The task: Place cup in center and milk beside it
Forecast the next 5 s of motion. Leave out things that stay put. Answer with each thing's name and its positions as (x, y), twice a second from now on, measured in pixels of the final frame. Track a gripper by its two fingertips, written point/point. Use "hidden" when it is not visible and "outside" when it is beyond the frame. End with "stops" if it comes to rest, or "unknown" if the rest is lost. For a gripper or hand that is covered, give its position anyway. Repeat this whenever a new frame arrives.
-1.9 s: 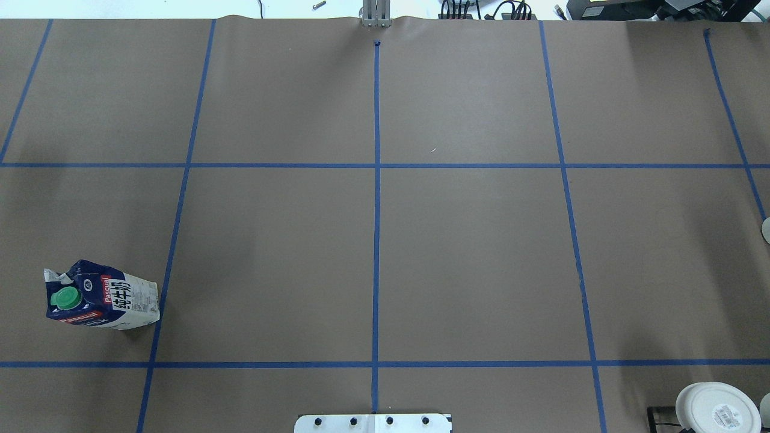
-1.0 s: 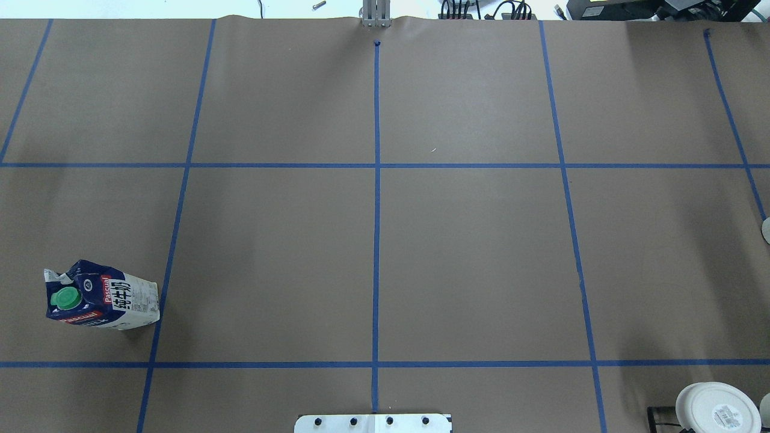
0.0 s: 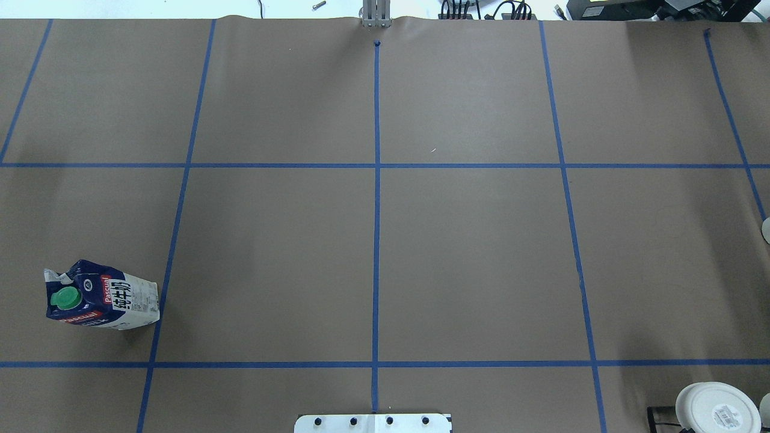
white mug: (768, 230) (768, 230) (768, 230) (765, 223) (753, 198) (699, 174) (569, 154) (457, 165) (402, 206) (380, 225) (382, 228)
robot's right gripper: outside outside outside outside outside (742, 135)/(744, 134) (591, 118)/(593, 119) (475, 158)/(478, 158) (407, 203)/(410, 204) (393, 224)/(396, 225) (378, 220)/(395, 223)

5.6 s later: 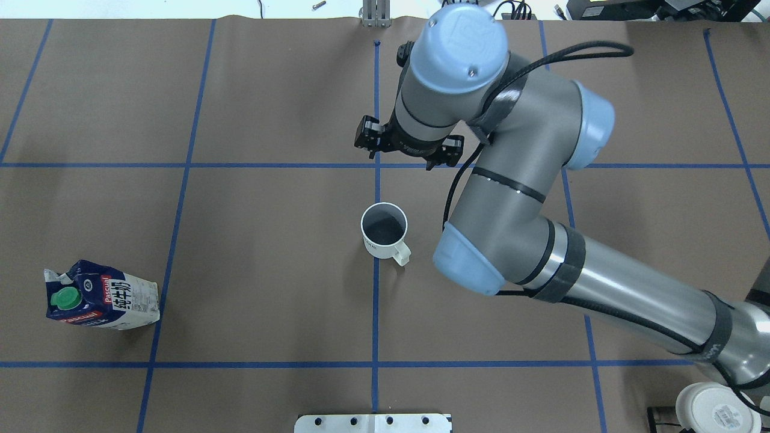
blue and white milk carton: (103, 297) (103, 297) (103, 297) (103, 297) (103, 297) (103, 297) (103, 297) (103, 299) (104, 302) (142, 288) (210, 260)
robot's left gripper: outside outside outside outside/(33, 162) (5, 214)/(62, 216) (45, 267)/(104, 267) (33, 284)/(93, 284) (44, 296)/(100, 297) (67, 304)/(99, 305) (70, 290)/(100, 291) (137, 256)/(167, 257)
robot's right gripper: (374, 150)/(426, 160) (477, 87)/(528, 87) (672, 70)/(718, 59) outside outside outside stops

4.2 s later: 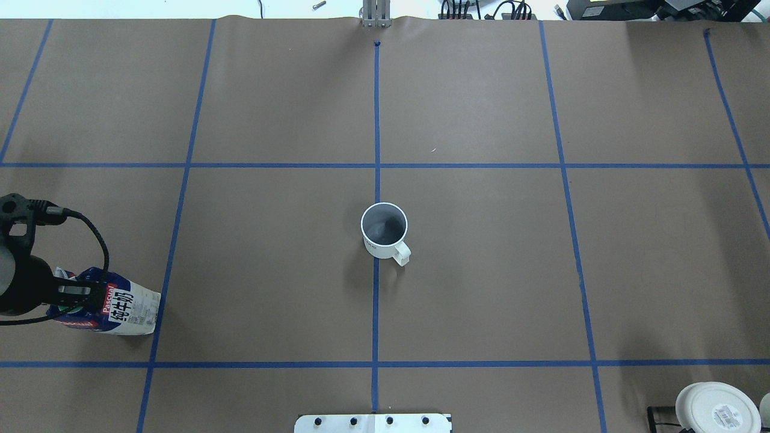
blue and white milk carton: (105, 303) (173, 275) (241, 248) (297, 226) (318, 219) (337, 213) stops
robot's left gripper: (67, 300)/(99, 301) (88, 279)/(118, 280) (200, 231)/(229, 231) (285, 201)/(312, 201) (316, 198)/(341, 197) (295, 188)/(348, 188) (166, 119)/(224, 132) outside outside outside outside

